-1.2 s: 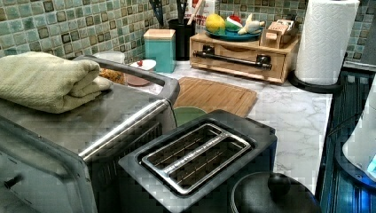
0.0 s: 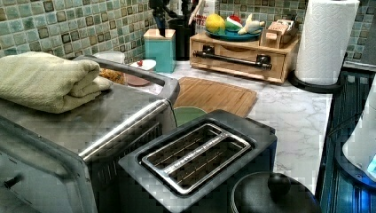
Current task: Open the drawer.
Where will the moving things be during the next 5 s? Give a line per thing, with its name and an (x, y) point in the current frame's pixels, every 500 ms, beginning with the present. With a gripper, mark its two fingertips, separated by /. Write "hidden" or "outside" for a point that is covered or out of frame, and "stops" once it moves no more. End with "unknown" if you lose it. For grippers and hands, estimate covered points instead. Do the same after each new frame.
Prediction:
black robot gripper: (163, 37)/(161, 29) (180, 36)/(184, 28) (193, 40)/(201, 31) (201, 49)/(209, 39) (209, 58)/(218, 48) (216, 66)/(225, 56) (217, 71)/(225, 60) (217, 76)/(225, 64) (218, 80)/(225, 67) (217, 81)/(224, 69) (209, 86)/(219, 73)

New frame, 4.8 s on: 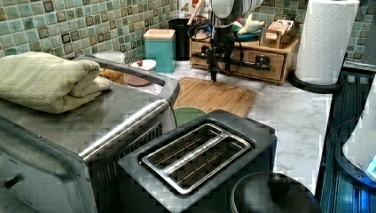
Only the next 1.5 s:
wooden drawer with black handle: (240, 55) (233, 62) (223, 71) (223, 71)
black robot gripper: (214, 82)/(223, 69) (202, 92)/(212, 79) (188, 106)/(200, 91) (184, 104)/(200, 91)

